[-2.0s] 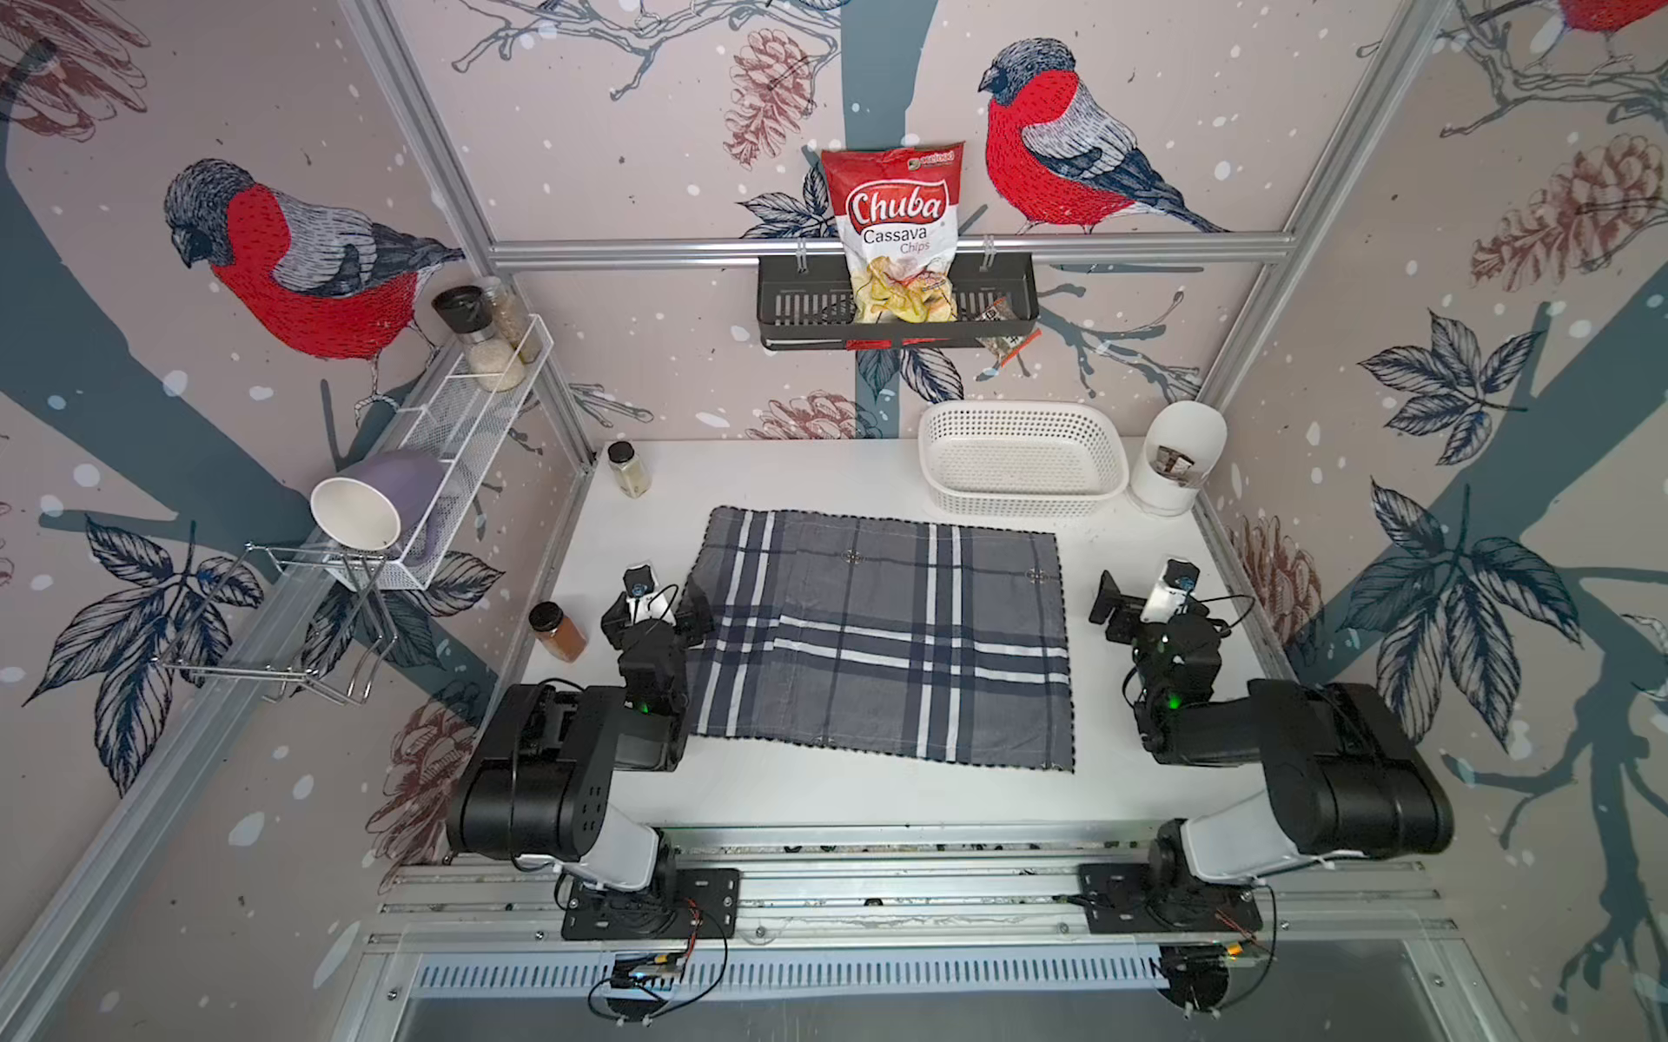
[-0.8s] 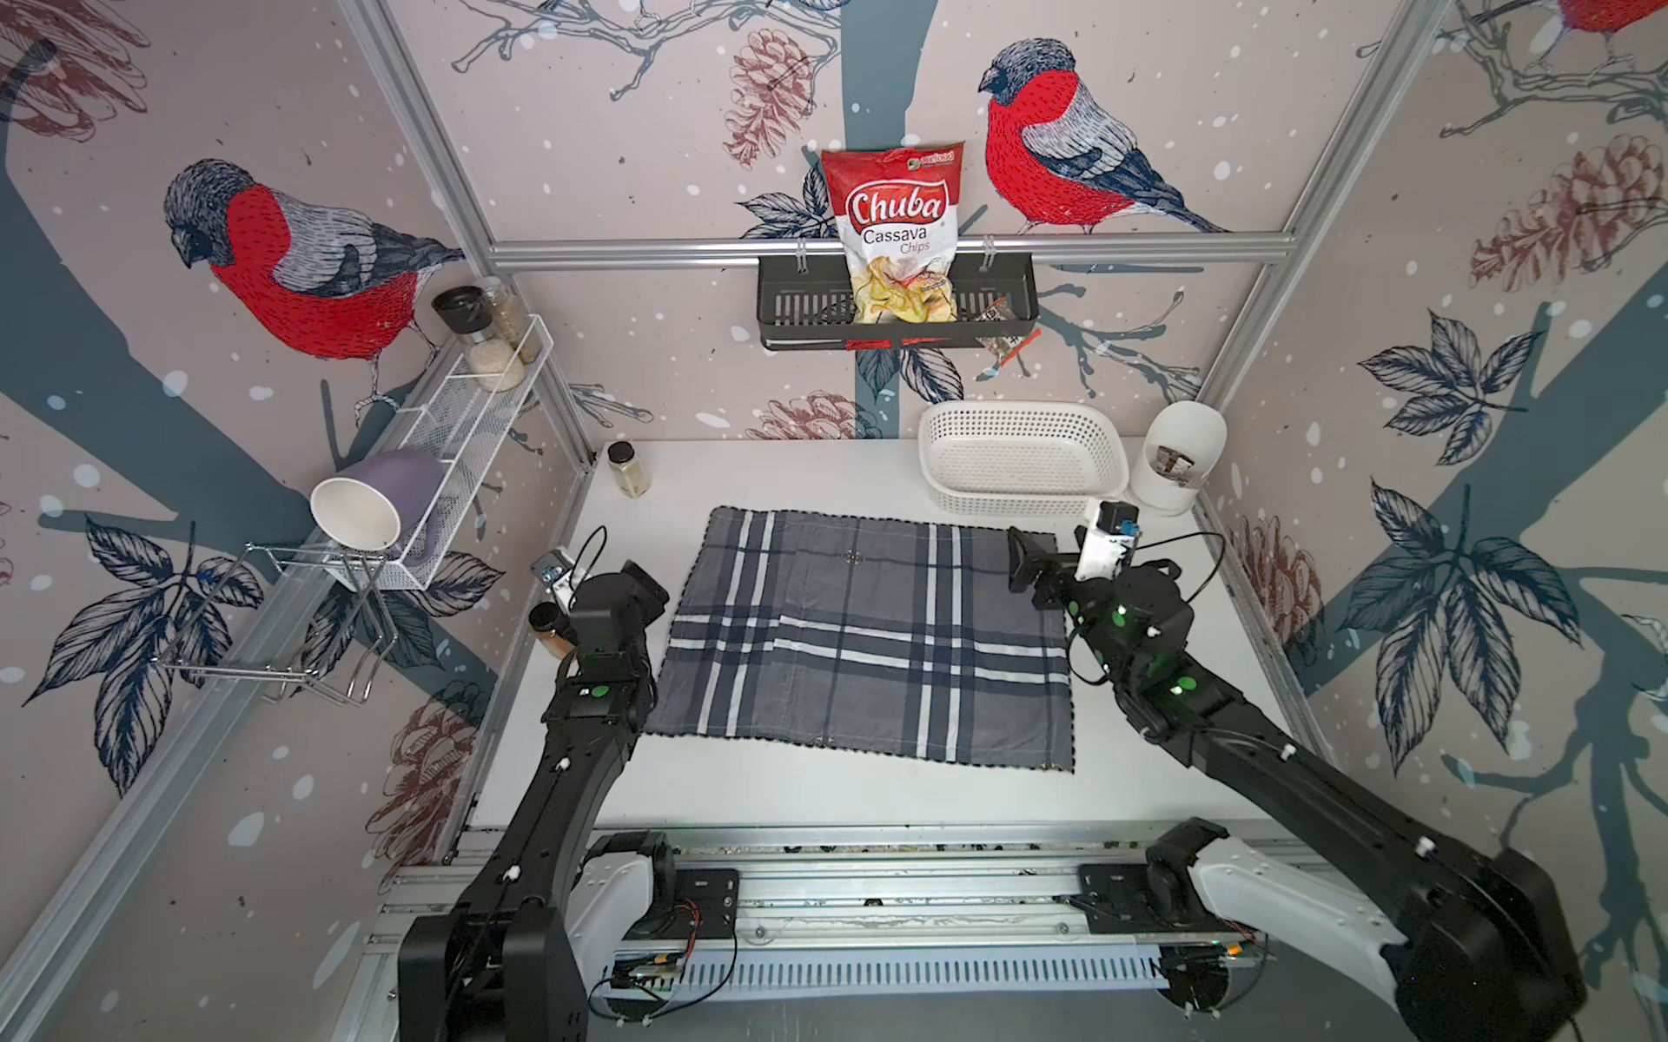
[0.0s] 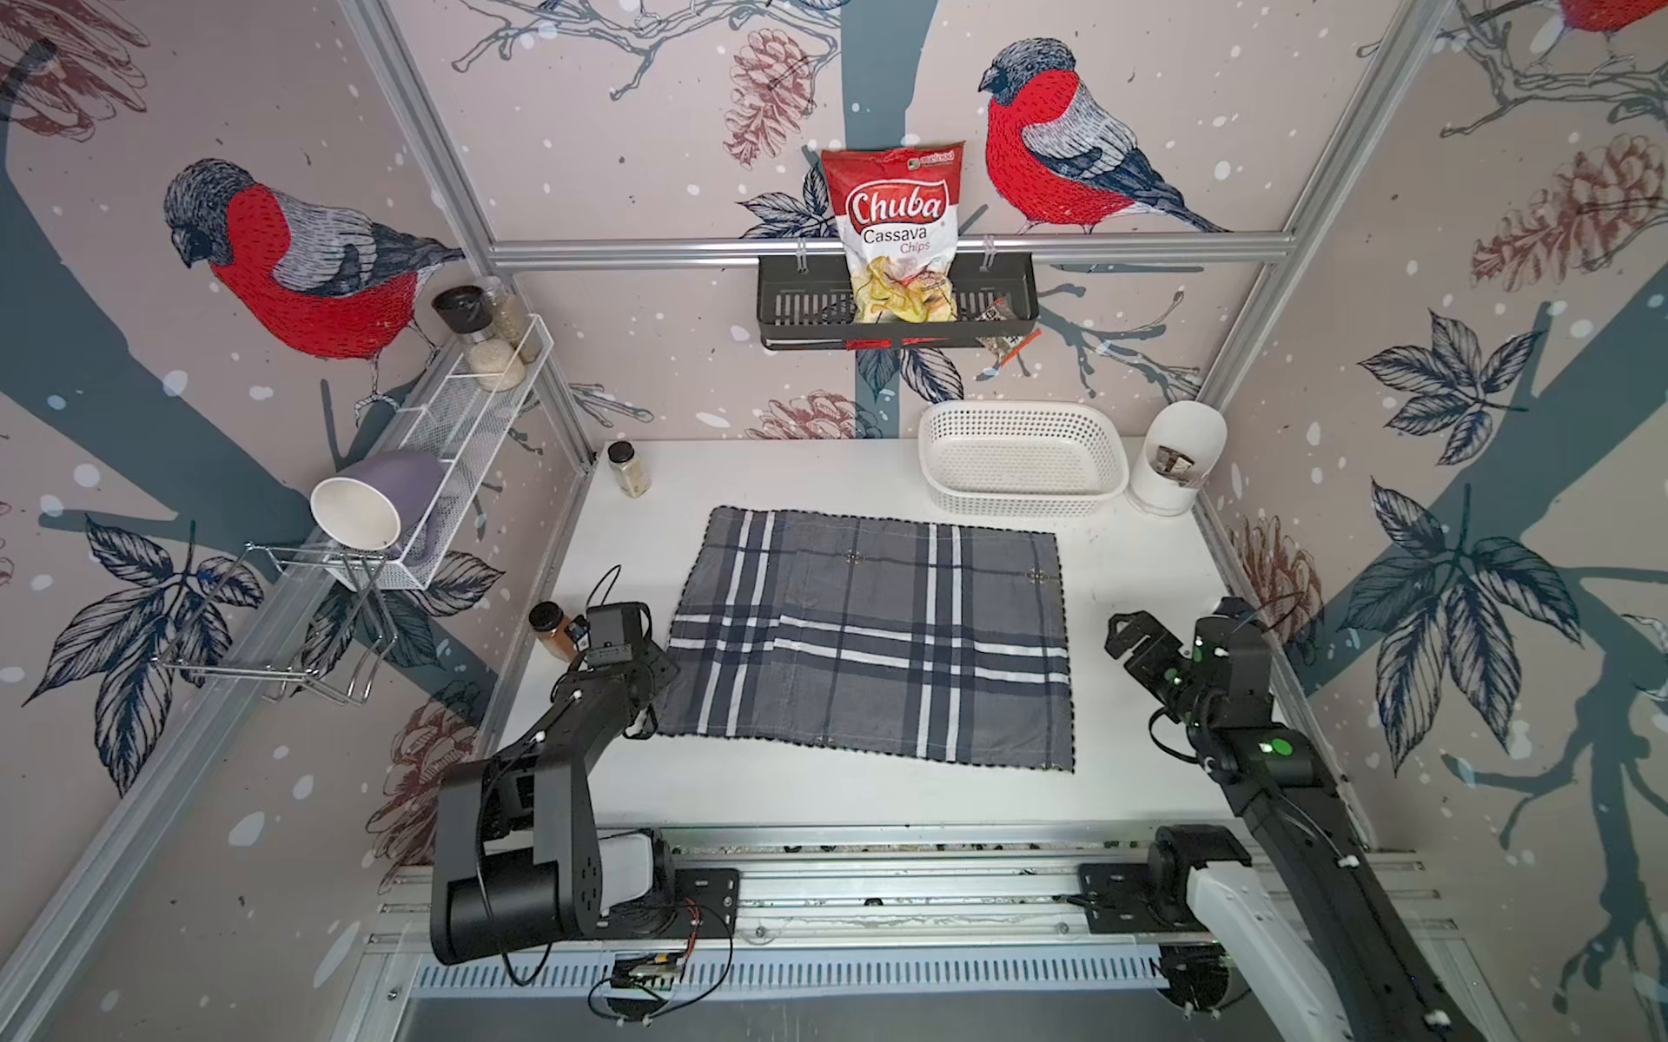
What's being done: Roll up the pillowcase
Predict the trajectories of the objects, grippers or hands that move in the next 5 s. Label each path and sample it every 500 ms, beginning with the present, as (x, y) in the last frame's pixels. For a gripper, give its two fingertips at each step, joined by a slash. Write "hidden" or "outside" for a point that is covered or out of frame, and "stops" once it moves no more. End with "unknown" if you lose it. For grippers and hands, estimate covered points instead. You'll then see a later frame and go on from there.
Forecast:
robot's left gripper: (629, 694)/(659, 664) (644, 676)/(670, 651) (651, 728)/(686, 690) (638, 743)/(676, 697) (644, 721)/(647, 717) (653, 691)/(654, 689) (658, 686)/(660, 684) (661, 687)/(663, 685) (648, 656)/(650, 654) (645, 653)/(647, 650) (655, 615)/(657, 613)
robot's right gripper: (1113, 619)/(1161, 663) (1108, 625)/(1154, 668) (1112, 611)/(1157, 653) (1108, 612)/(1154, 652) (1092, 622)/(1138, 660) (1032, 695)/(1089, 731) (1041, 772)/(1097, 797) (1046, 755)/(1050, 757) (1075, 689)/(1078, 691) (1084, 702)/(1087, 704) (1101, 640)/(1104, 642)

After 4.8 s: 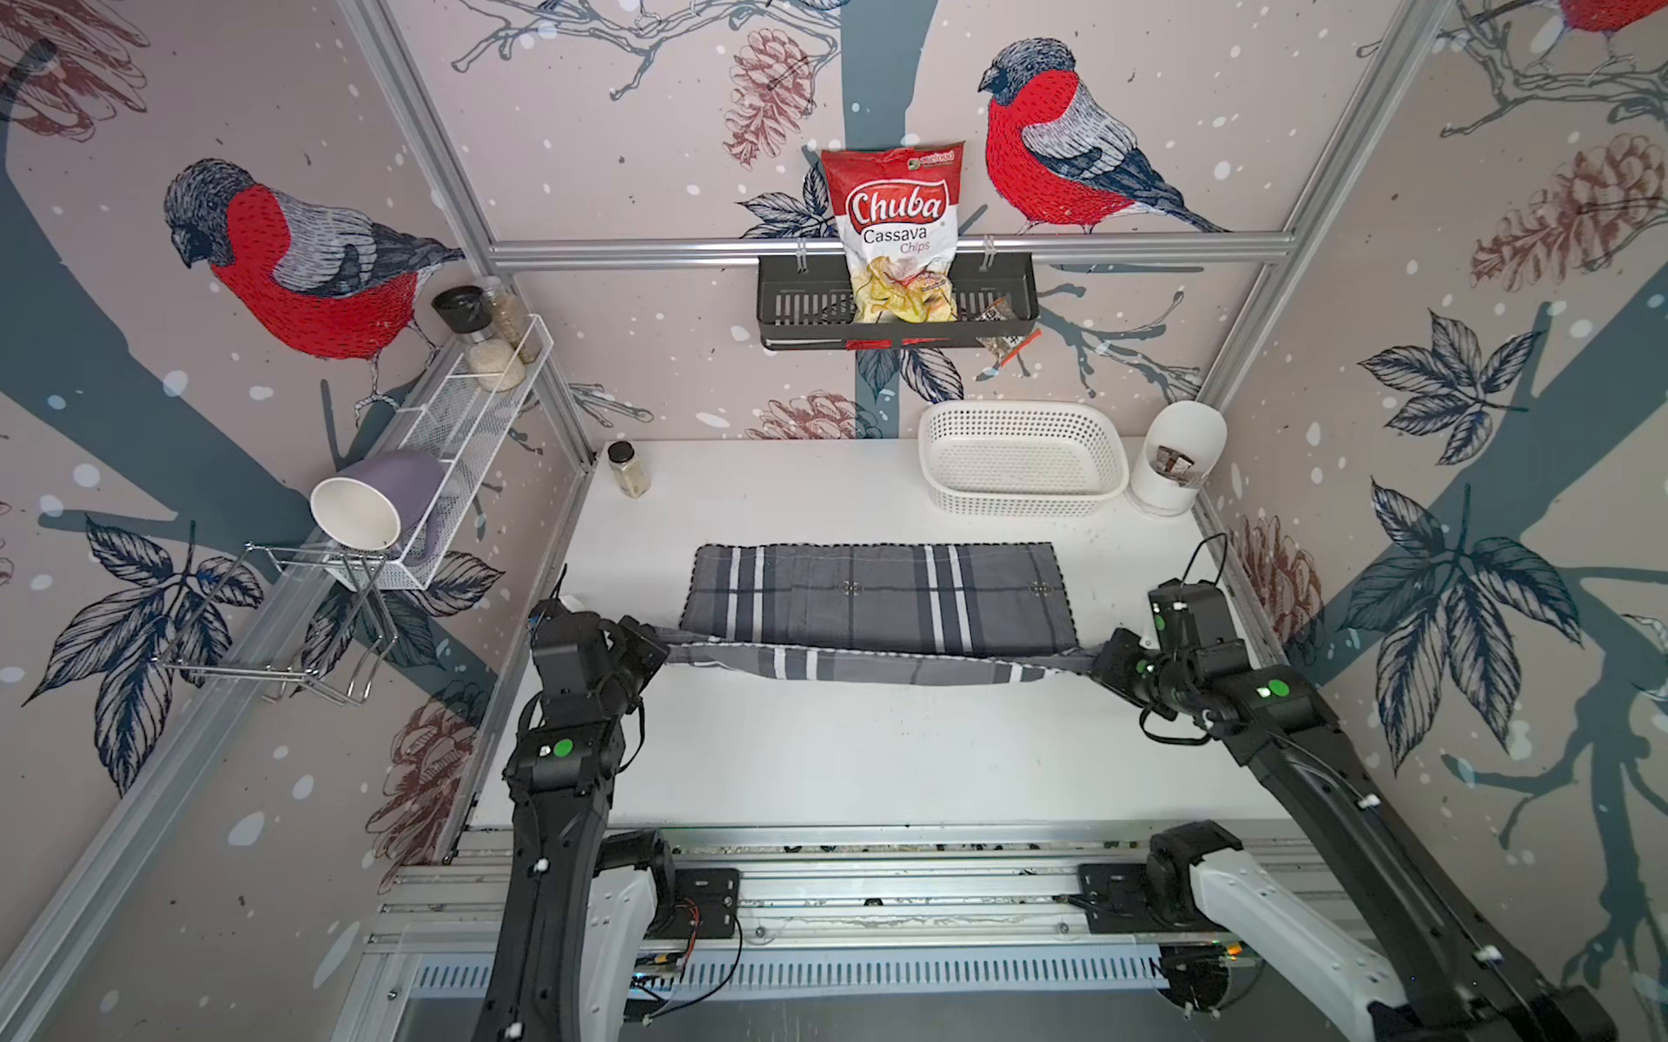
grey plaid pillowcase: (881, 615) (881, 610) (878, 602) (875, 598) (870, 597) (868, 597) (859, 595) (838, 636) (834, 649) (836, 644) (838, 629)
robot's left gripper: (648, 630)/(650, 628) (660, 595)/(662, 593) (665, 569)/(667, 567) (669, 554)/(671, 553) (641, 524)/(684, 495) (686, 610)/(688, 609) (712, 619)/(714, 618) (716, 529)/(718, 528) (703, 516)/(732, 501) (720, 560)/(739, 549) (759, 501)/(782, 492)
robot's right gripper: (1097, 661)/(1100, 663) (1078, 610)/(1081, 611) (1073, 575)/(1077, 577) (1067, 564)/(1071, 567) (1063, 499)/(1088, 528) (991, 597)/(997, 598) (994, 624)/(997, 625) (858, 731)/(867, 729) (868, 650)/(898, 650) (904, 628)/(929, 630) (887, 645)/(913, 646)

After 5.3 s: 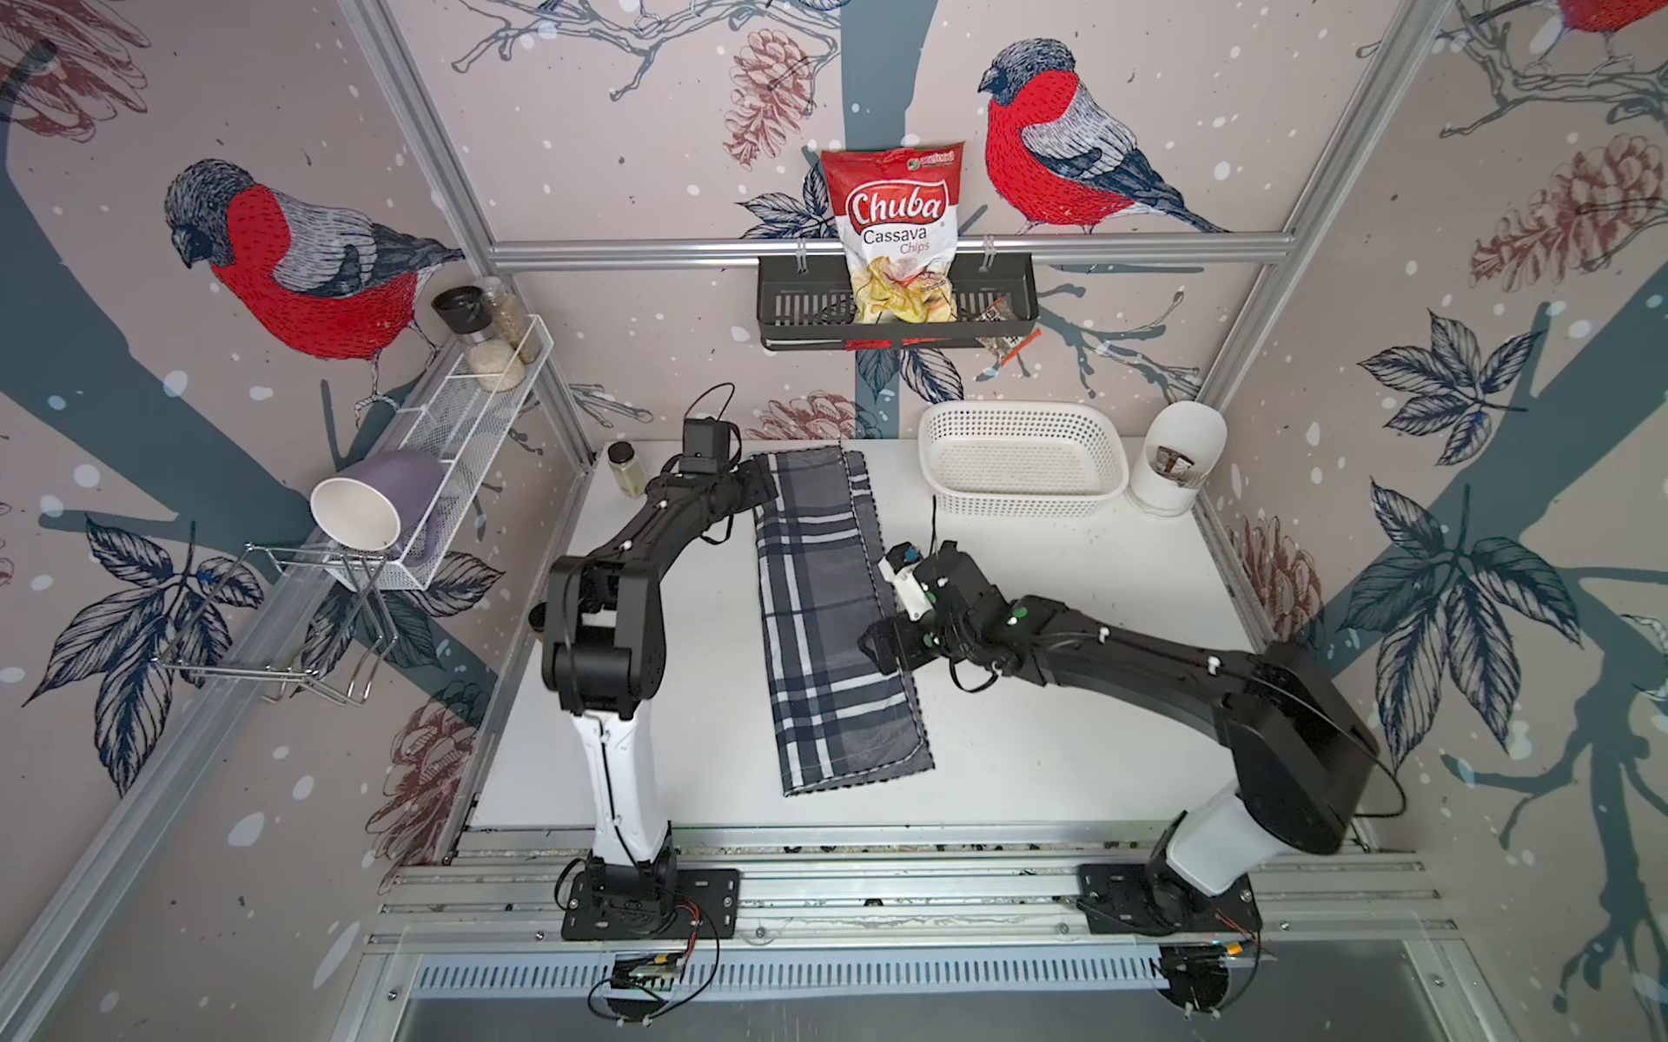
grey plaid pillowcase: (839, 620) (834, 620) (834, 620) (834, 620) (830, 615) (826, 603) (825, 590) stops
robot's left gripper: (735, 496)/(773, 480) (715, 655)/(749, 629) (735, 708)/(769, 683) (732, 712)/(765, 686) (734, 698)/(765, 677) (752, 658)/(776, 653) (760, 669)/(793, 673) (792, 676)/(834, 695) (806, 671)/(808, 671) (782, 659)/(791, 660) (794, 663)/(843, 685)
robot's right gripper: (861, 644)/(908, 623) (865, 777)/(890, 704) (868, 798)/(881, 728) (864, 765)/(865, 758) (856, 753)/(856, 750) (848, 705)/(849, 702) (839, 659)/(840, 657) stops

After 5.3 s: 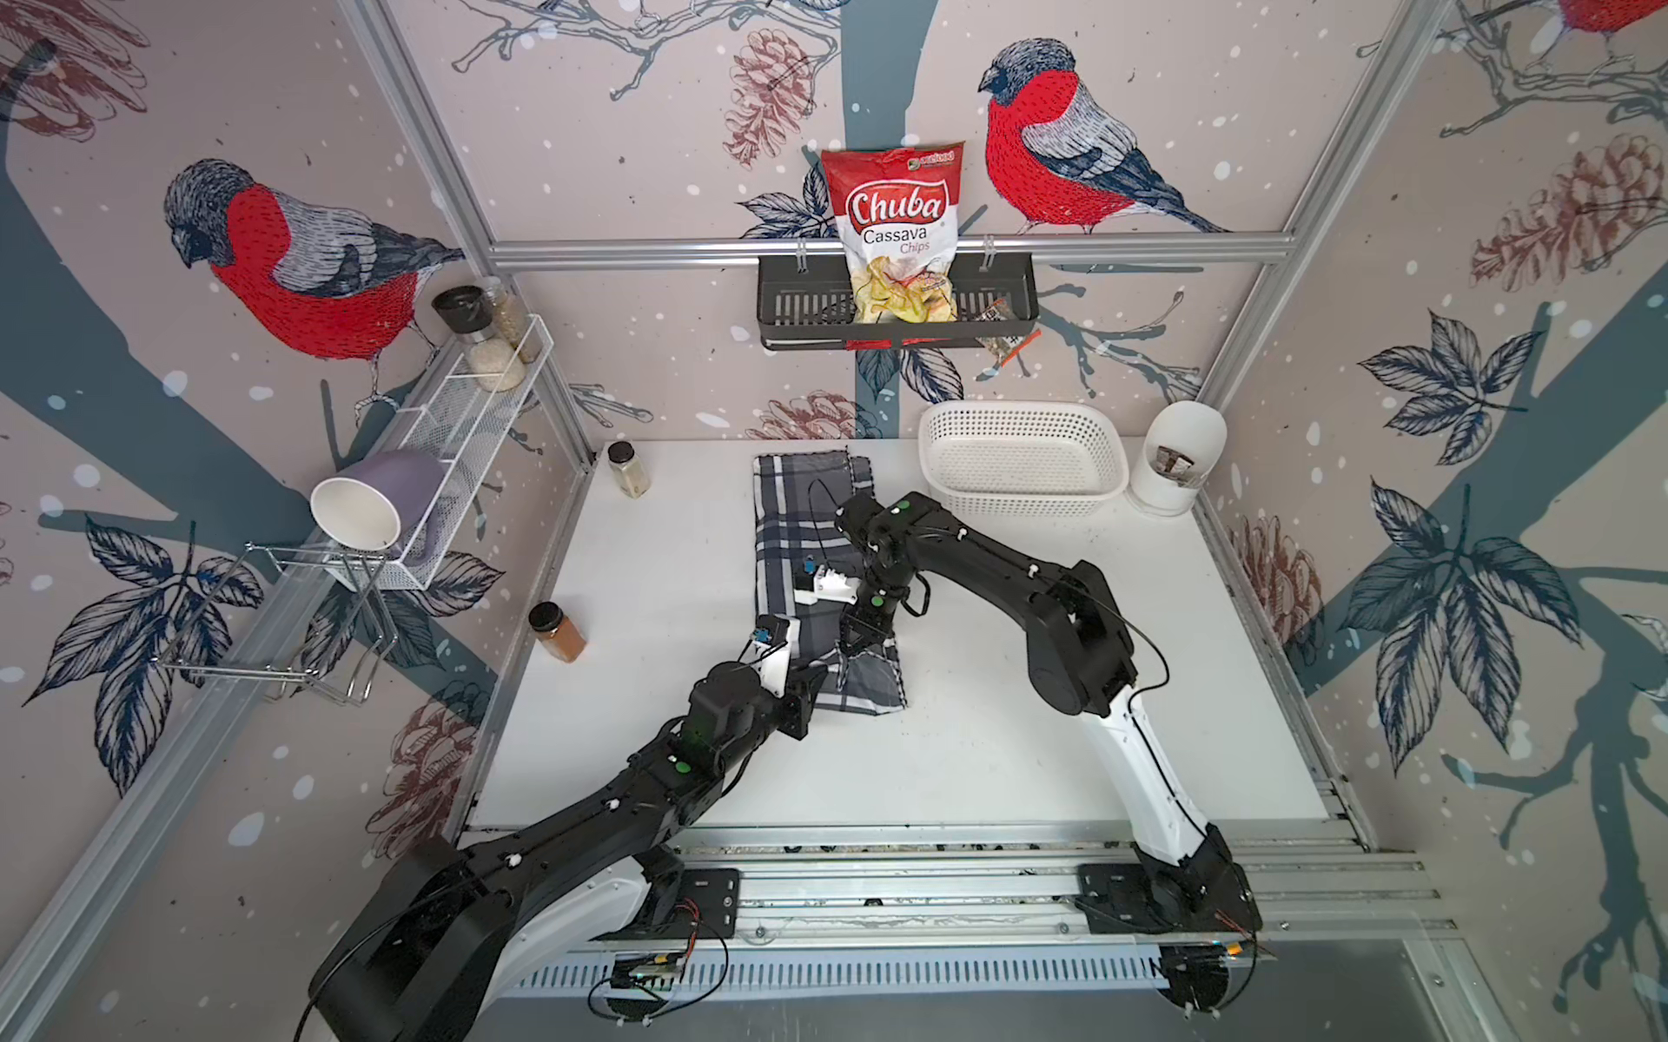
robot's left gripper: (808, 661)/(826, 668) (788, 653)/(791, 653) (760, 664)/(762, 663) (726, 658)/(779, 646) (732, 650)/(746, 645) (734, 631)/(749, 628) (806, 647)/(808, 647) (785, 665)/(787, 665) (773, 627)/(775, 627) (755, 653)/(777, 649) (761, 657)/(778, 653)
robot's right gripper: (844, 654)/(846, 650) (843, 653)/(846, 647) (841, 635)/(857, 601) (842, 723)/(853, 655) (839, 680)/(840, 667) (840, 698)/(840, 695) (855, 713)/(856, 710) (861, 716)/(861, 714) (847, 708)/(848, 705) (846, 656)/(848, 655) (843, 644)/(854, 636)

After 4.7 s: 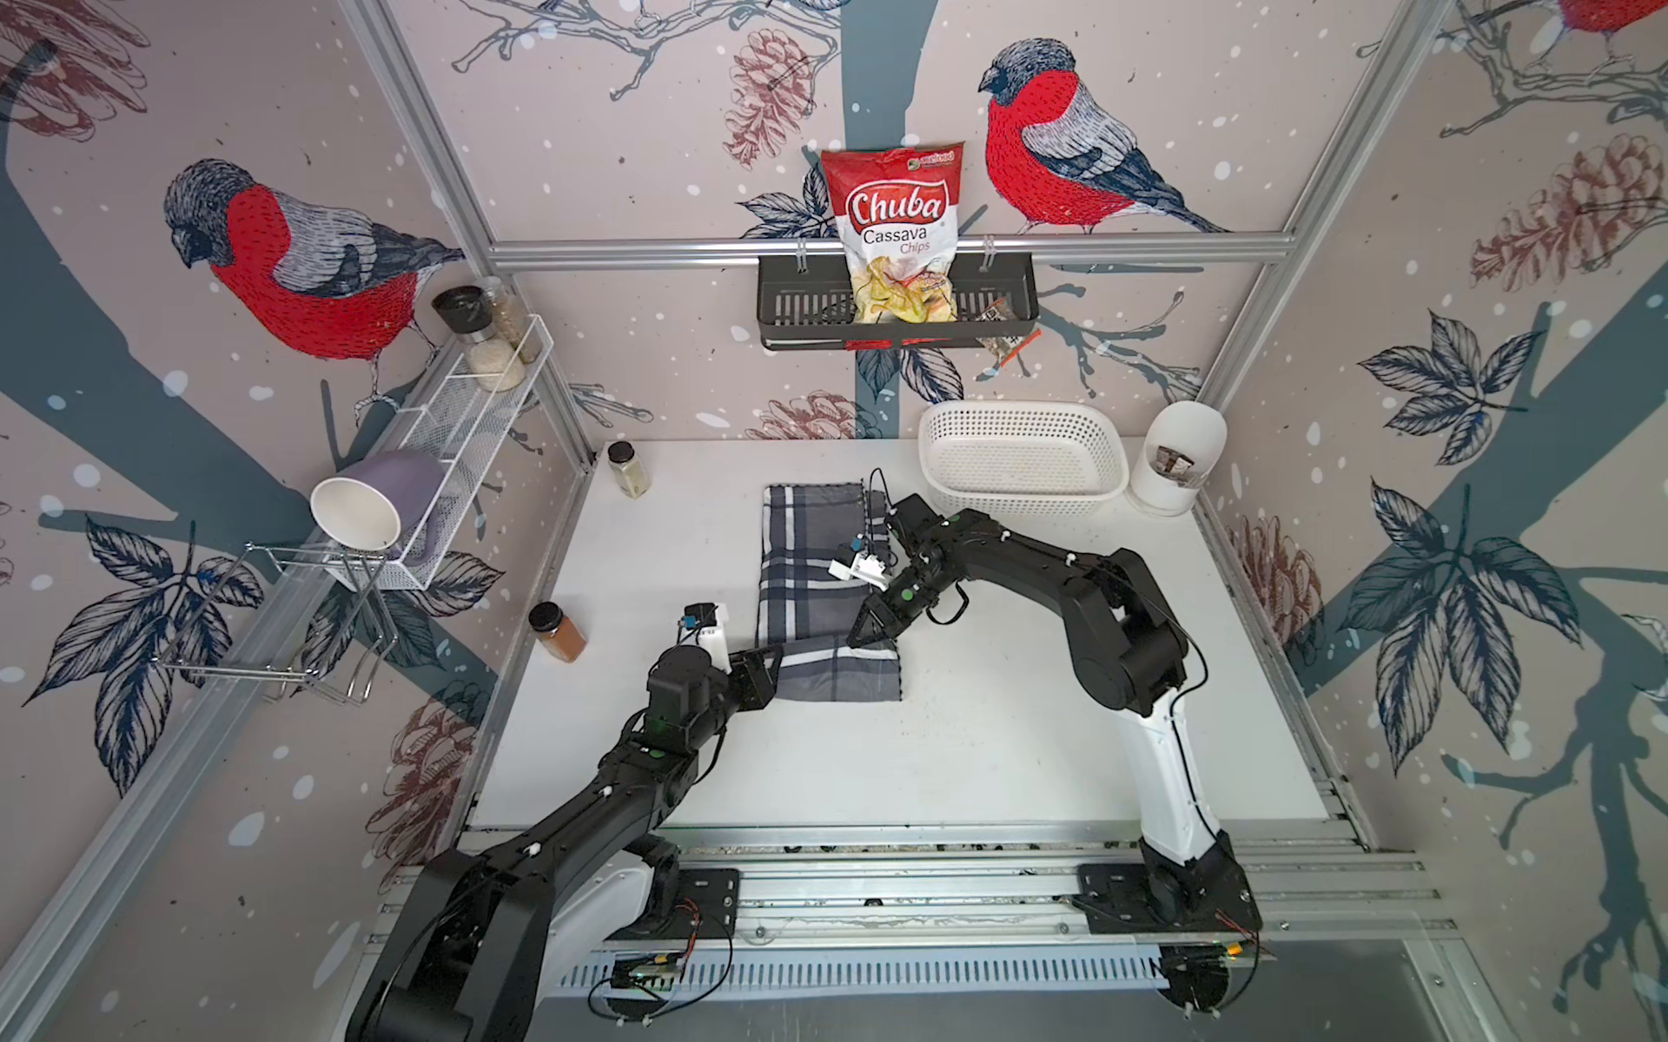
grey plaid pillowcase: (829, 594) (827, 594) (826, 593) (826, 589) (826, 599) (828, 614) (831, 622) stops
robot's left gripper: (756, 652)/(781, 648) (760, 652)/(775, 649) (764, 647)/(780, 643) (768, 636)/(783, 633) (729, 625)/(764, 612) (747, 659)/(777, 657) (762, 665)/(797, 665) (772, 655)/(774, 655) (767, 653)/(769, 653) (723, 643)/(758, 628) (732, 659)/(770, 652)
robot's right gripper: (849, 646)/(850, 645) (843, 653)/(864, 631) (842, 727)/(858, 658) (835, 712)/(843, 651) (832, 694)/(832, 689) (825, 715)/(826, 712) (829, 693)/(829, 692) (827, 694)/(843, 646) (836, 731)/(843, 670) (826, 692)/(827, 688) (840, 713)/(841, 711)

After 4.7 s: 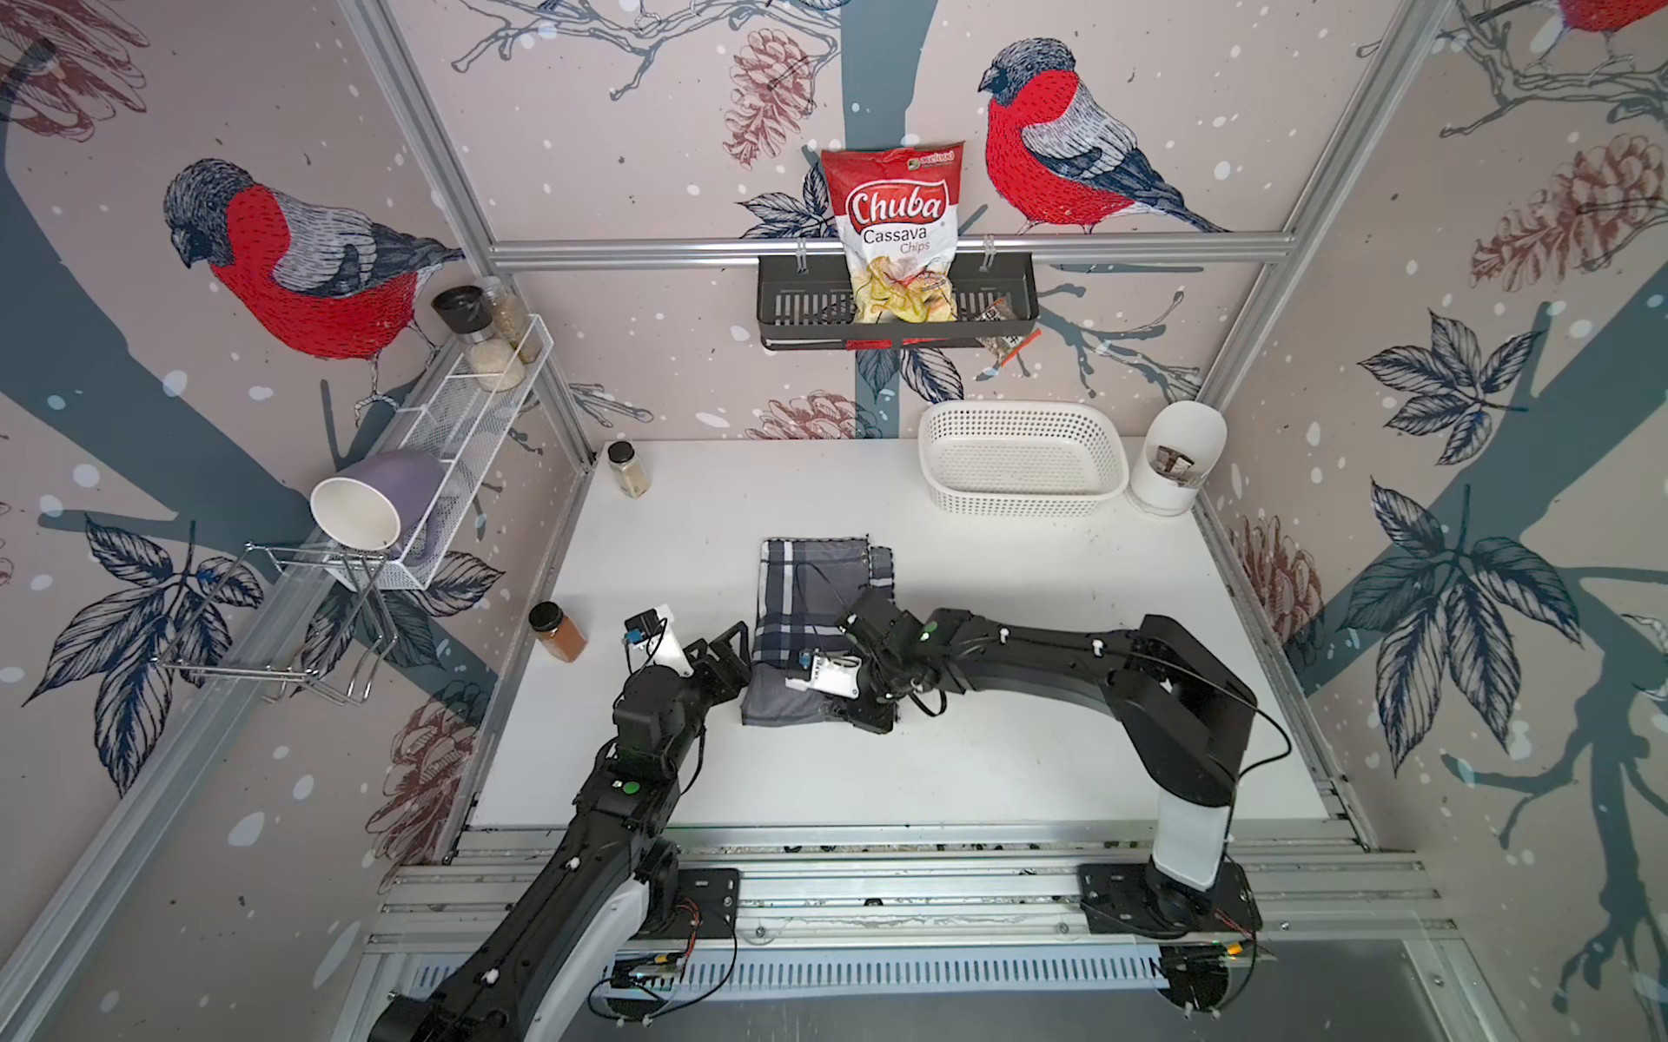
robot's left gripper: (704, 641)/(743, 626) (747, 663)/(787, 659) (767, 670)/(776, 669) (759, 664)/(770, 661) (736, 661)/(771, 651) (713, 660)/(760, 646) (736, 669)/(777, 660) (741, 668)/(753, 664) (740, 665)/(750, 661) (738, 664)/(748, 660) (710, 655)/(740, 639)
robot's right gripper: (835, 713)/(835, 709) (845, 696)/(845, 694) (837, 679)/(847, 667) (849, 764)/(858, 691) (833, 686)/(833, 685) (824, 696)/(824, 693) (821, 696)/(822, 695) (812, 676)/(823, 665) (821, 737)/(835, 662) (817, 712)/(822, 659) (812, 686)/(813, 681)

